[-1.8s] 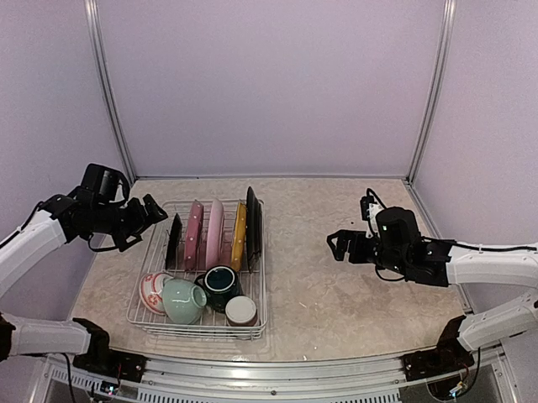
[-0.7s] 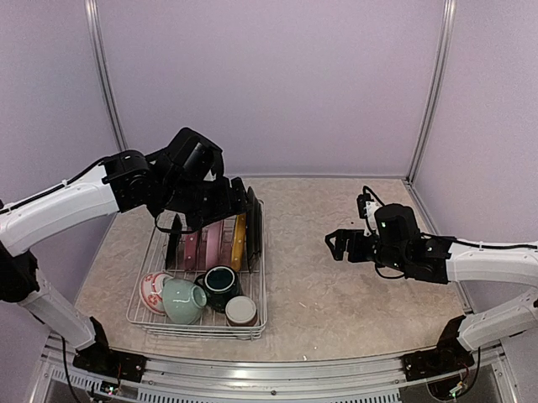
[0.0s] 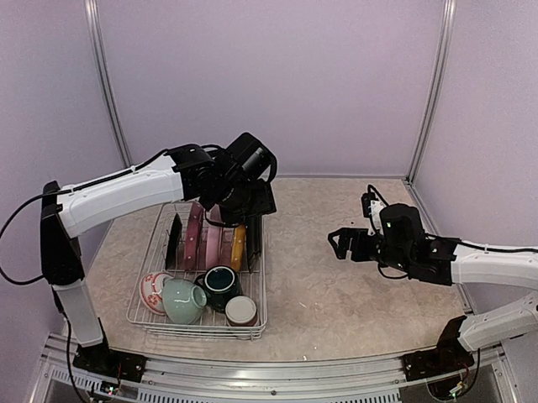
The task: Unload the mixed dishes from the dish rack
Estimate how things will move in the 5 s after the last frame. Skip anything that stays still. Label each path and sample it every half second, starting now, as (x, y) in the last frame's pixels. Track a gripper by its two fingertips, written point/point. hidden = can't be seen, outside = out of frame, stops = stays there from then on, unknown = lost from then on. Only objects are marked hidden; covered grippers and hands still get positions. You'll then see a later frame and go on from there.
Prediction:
black striped-rim plate: (253, 228) (253, 228) (254, 229) (256, 229) (255, 227) (251, 221) (233, 183) (249, 177) (280, 194) (297, 200) (302, 202)
robot's left gripper: (245, 215)/(272, 207) (252, 223)/(271, 218) (253, 224)/(267, 220) (255, 220)/(262, 218) (258, 217)/(264, 216) (256, 208)/(262, 207) (237, 173)/(242, 172) (254, 173)/(259, 175) (286, 215)/(288, 221) (299, 219)/(299, 224) (303, 220)/(303, 225)
robot's right gripper: (330, 236)/(360, 237) (331, 239)/(361, 239) (332, 239)/(362, 240) (333, 238)/(362, 239) (332, 239)/(362, 240) (332, 238)/(361, 239) (332, 226)/(361, 228) (342, 203)/(371, 207) (360, 184)/(385, 192) (346, 190)/(366, 197) (339, 196)/(349, 207)

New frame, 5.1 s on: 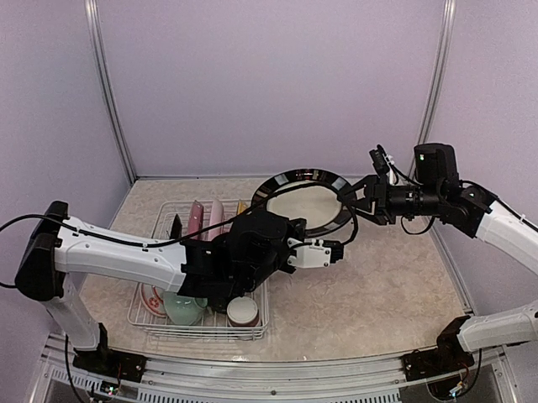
black striped-rim plate: (302, 203) (303, 202) (303, 206) (306, 207) (311, 209) (319, 206) (334, 195) (350, 197) (349, 215) (329, 227) (324, 228)
robot's left gripper: (303, 222)/(303, 227) (303, 221)/(302, 226) (304, 226)/(304, 231) (306, 223)/(304, 234) (307, 210)/(306, 237) (305, 205)/(307, 245) (298, 208)/(305, 252) (265, 167)/(293, 215) (184, 124)/(221, 138) (167, 146)/(196, 143) (172, 162)/(200, 157)
robot's right gripper: (339, 197)/(349, 207) (344, 203)/(350, 210) (345, 207)/(347, 210) (348, 210)/(349, 211) (354, 210)/(354, 211) (360, 209)/(361, 210) (370, 198)/(370, 199) (389, 202)/(389, 203) (380, 219)/(380, 220) (359, 229)/(360, 229) (352, 228)/(354, 232)

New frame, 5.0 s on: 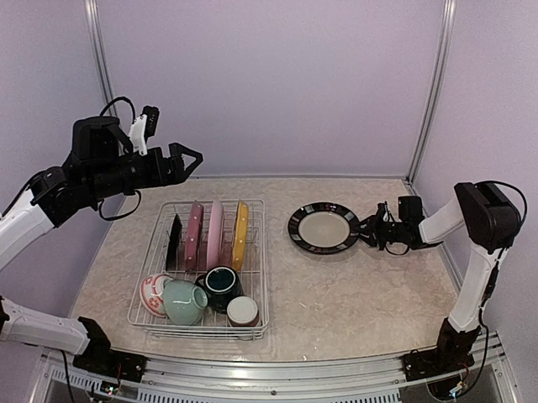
yellow dotted plate: (240, 236) (240, 236) (240, 236) (240, 236) (240, 236) (240, 236) (240, 236) (239, 236) (235, 236) (234, 234) (232, 228)
robot's left gripper: (172, 163)/(201, 158) (173, 164)/(202, 158) (177, 169)/(208, 163) (211, 190)/(248, 186) (222, 211)/(260, 206) (227, 222)/(261, 218) (229, 225)/(256, 223) (231, 229)/(247, 228) (231, 226)/(240, 226) (229, 221)/(238, 221) (228, 215)/(237, 215)
robot's right gripper: (351, 227)/(354, 233) (350, 225)/(359, 238) (358, 217)/(377, 231) (380, 193)/(404, 201) (387, 195)/(411, 201) (384, 198)/(408, 204) (383, 199)/(405, 205) stops

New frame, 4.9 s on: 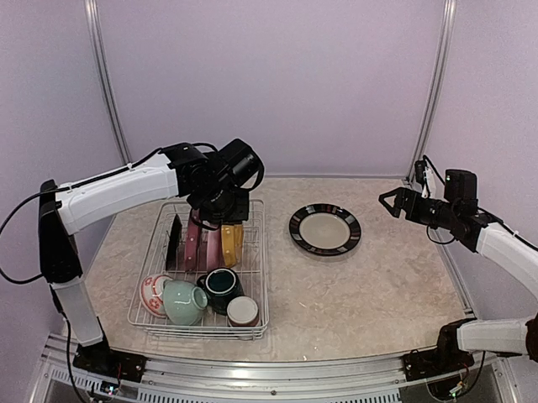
yellow dotted plate: (232, 230) (231, 214) (238, 201) (264, 202) (282, 210) (300, 214) (309, 218) (311, 221) (311, 222) (317, 227) (329, 217)
robot's left gripper: (229, 217)/(238, 217) (225, 203)/(234, 203) (232, 190)/(240, 193) (263, 198)/(269, 207) (282, 213)/(284, 223) (306, 223)/(305, 232) (313, 229)/(311, 236) (315, 232)/(312, 239) (315, 234)/(312, 241) (318, 216)/(310, 245) (310, 210)/(306, 244)
robot's right gripper: (381, 198)/(402, 205) (380, 196)/(401, 204) (380, 196)/(401, 204) (378, 185)/(392, 195) (373, 180)/(383, 191) (349, 191)/(361, 201) (341, 209)/(351, 213) (340, 215)/(346, 216) (340, 217)/(342, 218) (344, 215)/(345, 216) (357, 207)/(358, 208)

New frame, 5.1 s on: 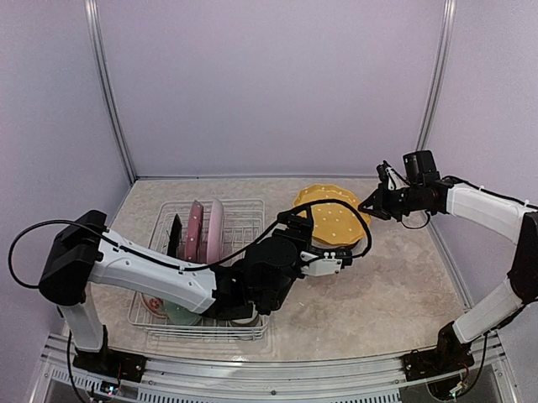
yellow dotted plate: (331, 215) (330, 220) (328, 222) stops
robot's left gripper: (307, 208)/(305, 243) (275, 175)/(292, 218) (224, 163)/(258, 198) (188, 163)/(227, 179) (183, 169)/(221, 179) (183, 175)/(220, 184) (178, 176)/(213, 181) (174, 181)/(210, 182) (190, 208)/(226, 208) (200, 215)/(224, 210) (207, 217)/(224, 211)
robot's right gripper: (359, 208)/(360, 208) (357, 213)/(358, 214) (355, 214)/(356, 214) (352, 215)/(353, 216) (352, 216)/(353, 216) (352, 217)/(354, 217) (347, 210)/(359, 215) (351, 190)/(374, 199) (357, 185)/(379, 193) (358, 189)/(378, 197) (357, 190)/(377, 197)

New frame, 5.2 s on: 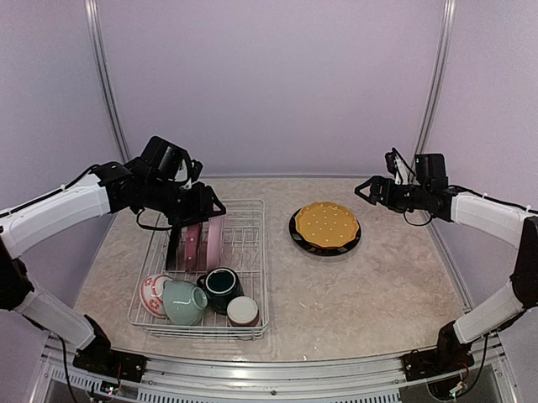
light pink plate: (215, 234) (215, 234) (215, 234) (214, 230) (213, 223) (218, 210) (235, 207) (256, 218) (277, 230) (290, 241) (288, 246)
robot's left gripper: (209, 217)/(224, 211) (213, 219)/(223, 215) (218, 220)/(219, 219) (218, 215)/(219, 214) (215, 206)/(216, 205) (215, 195)/(215, 194) (252, 189)/(252, 189) (270, 238)/(270, 239) (279, 283)/(280, 283) (285, 291)/(285, 291) (282, 291)/(282, 291)
robot's right gripper: (356, 190)/(377, 198) (356, 191)/(376, 198) (356, 191)/(375, 199) (355, 191)/(375, 199) (355, 192)/(375, 199) (355, 192)/(375, 199) (357, 192)/(377, 200) (362, 187)/(381, 195) (348, 188)/(366, 189) (316, 216)/(334, 210) (311, 234)/(323, 228)

